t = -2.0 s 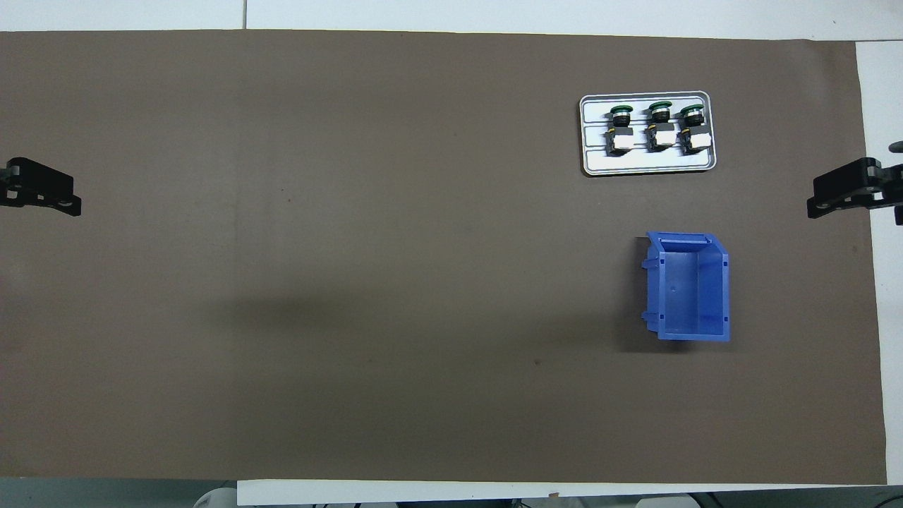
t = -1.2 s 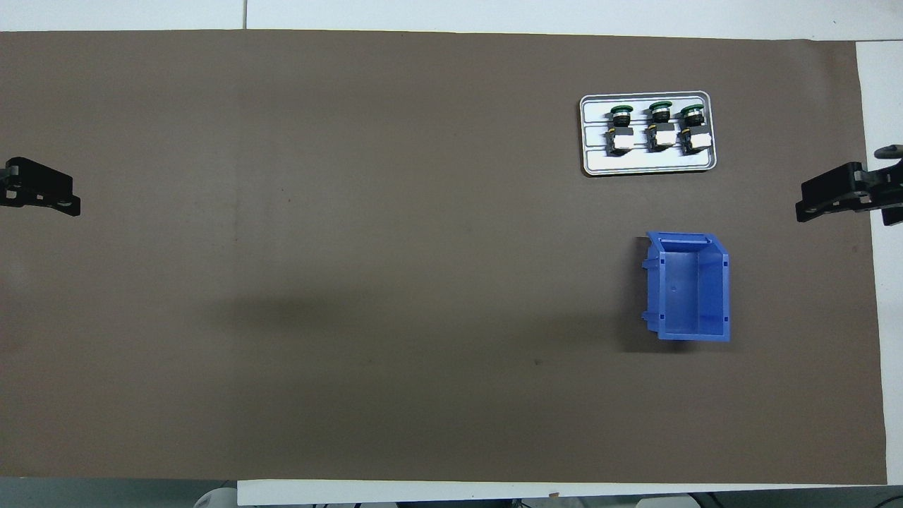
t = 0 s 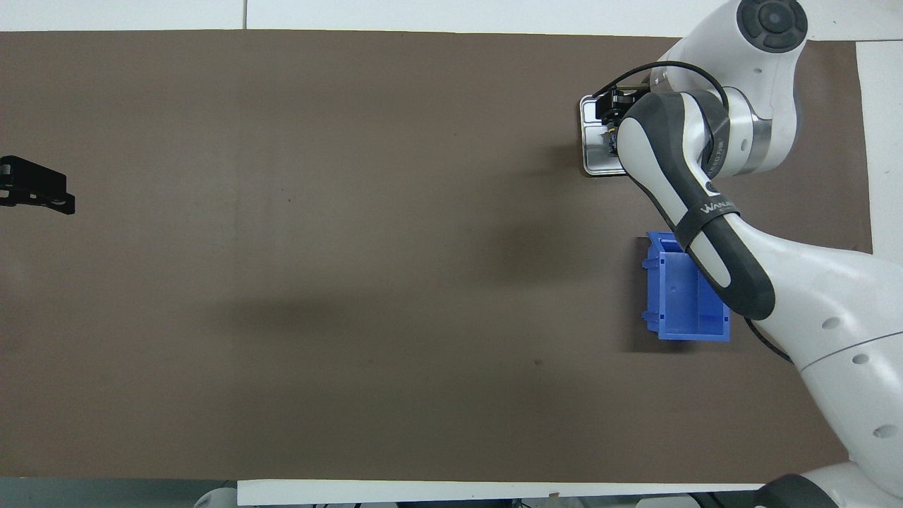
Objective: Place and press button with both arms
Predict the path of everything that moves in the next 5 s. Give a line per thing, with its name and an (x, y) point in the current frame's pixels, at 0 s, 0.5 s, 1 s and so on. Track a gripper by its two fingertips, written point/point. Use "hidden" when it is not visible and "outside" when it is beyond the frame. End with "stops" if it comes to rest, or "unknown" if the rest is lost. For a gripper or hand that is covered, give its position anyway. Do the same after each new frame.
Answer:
robot's right gripper: (655, 121)/(605, 120) (642, 128)/(596, 128) (641, 132)/(599, 134) (629, 139)/(609, 140) (633, 134)/(611, 134) (496, 197)/(475, 187) (435, 237)/(426, 216) (419, 252)/(417, 232) (423, 247)/(421, 199) (563, 197)/(541, 140) (749, 207)/(693, 158)

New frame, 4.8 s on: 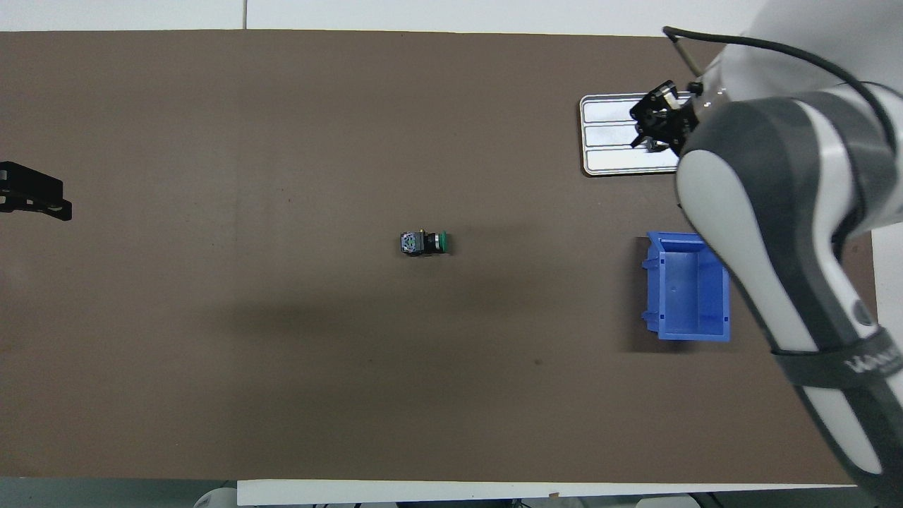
robot's left gripper: (59, 211)/outside (68, 221)/outside (143, 208)/(75, 243) (189, 204)/(127, 244) (285, 187)/(246, 237) (356, 198)/(334, 252) (408, 211)/(400, 262) (418, 204)/(415, 254) (428, 208)/(427, 257) (429, 214)/(428, 258) (430, 224)/(429, 250)
robot's right gripper: (683, 200)/(640, 146) (847, 218)/(774, 178) (890, 230)/(808, 209) (894, 232)/(813, 217) (888, 233)/(807, 219) stops

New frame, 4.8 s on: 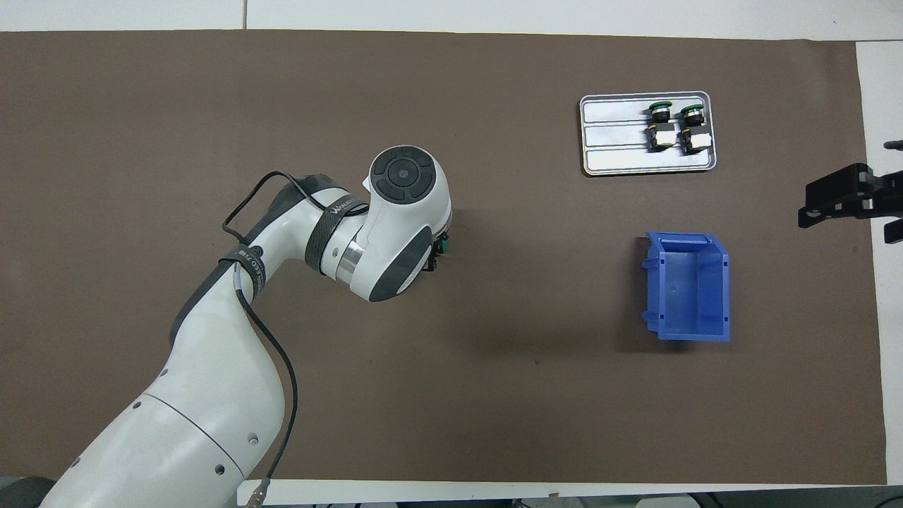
green-capped push button: (425, 243) (419, 235) (414, 227) (406, 217) (398, 212) (393, 218) (377, 212) (374, 218) (374, 219) (375, 222) (378, 226)
robot's left gripper: (430, 221)/(429, 252) (431, 228)/(430, 246) (427, 223)/(426, 240) (407, 199)/(407, 217) (406, 202)/(404, 220) (401, 207)/(399, 225) (378, 200)/(379, 219) (376, 206)/(377, 225) (374, 207)/(377, 226) (376, 213)/(379, 231) (380, 214)/(383, 232)

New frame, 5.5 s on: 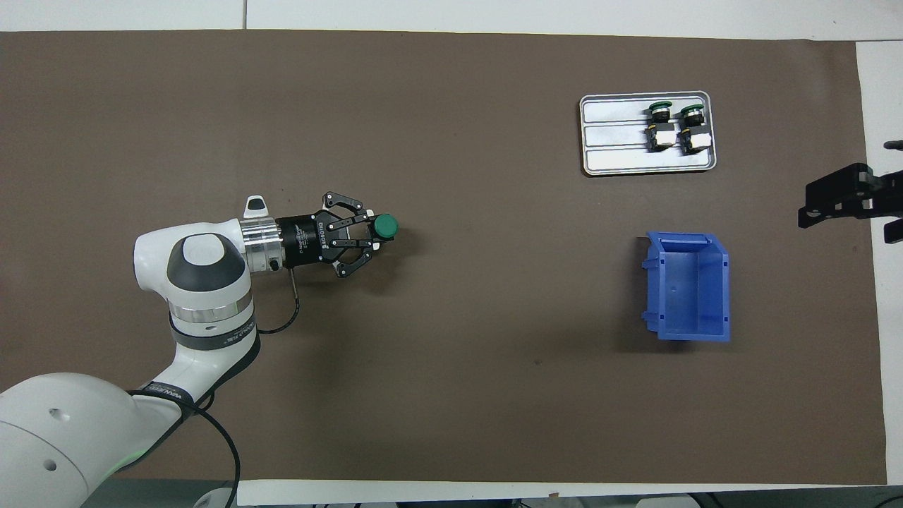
robot's left gripper: (384, 215)/(387, 233) (386, 215)/(389, 232) (386, 214)/(390, 232) (386, 214)/(391, 232) (388, 215)/(392, 233) (388, 215)/(392, 232) (387, 215)/(391, 232) (386, 214)/(390, 231) (382, 207)/(389, 237) (369, 196)/(382, 245) (360, 190)/(374, 240)

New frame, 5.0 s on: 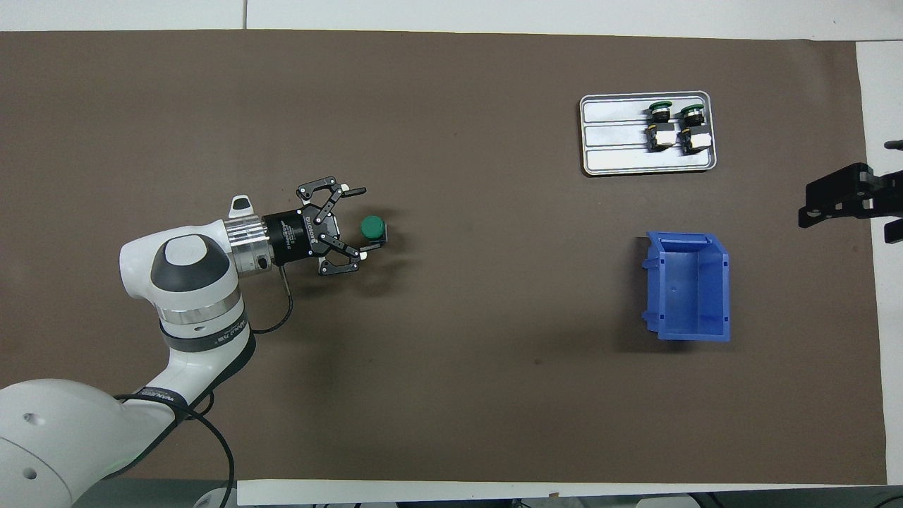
robot's left gripper: (361, 190)/(375, 240) (346, 193)/(356, 246) (327, 197)/(324, 250) (314, 186)/(289, 233) (320, 193)/(275, 224) (343, 202)/(313, 216) (358, 221)/(351, 223) (364, 221)/(363, 221) (371, 225)/(370, 225) stops

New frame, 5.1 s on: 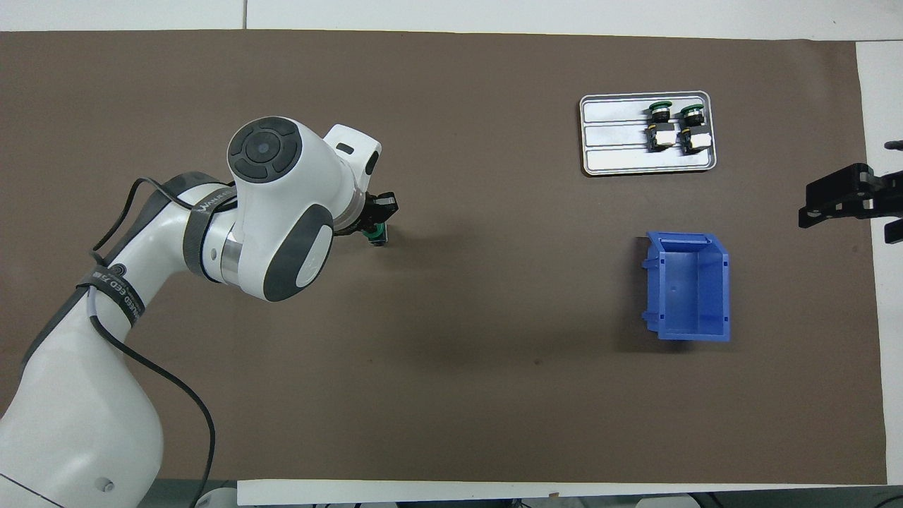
robot's left gripper: (370, 224)/(369, 224) (351, 207)/(339, 212) (292, 190)/(239, 213) (171, 199)/(108, 216) (99, 212)/(26, 223) (79, 203)/(2, 211) (56, 209)/outside (45, 210)/outside (41, 213)/outside stops
robot's right gripper: (888, 234)/(806, 219) (888, 234)/(806, 219) (888, 234)/(806, 219) (888, 237)/(806, 223) (741, 212)/(664, 214) (481, 220)/(414, 217) (396, 222)/(340, 219) (395, 233)/(344, 232) (387, 240)/(364, 241) (410, 223)/(392, 224) (602, 239)/(582, 243)

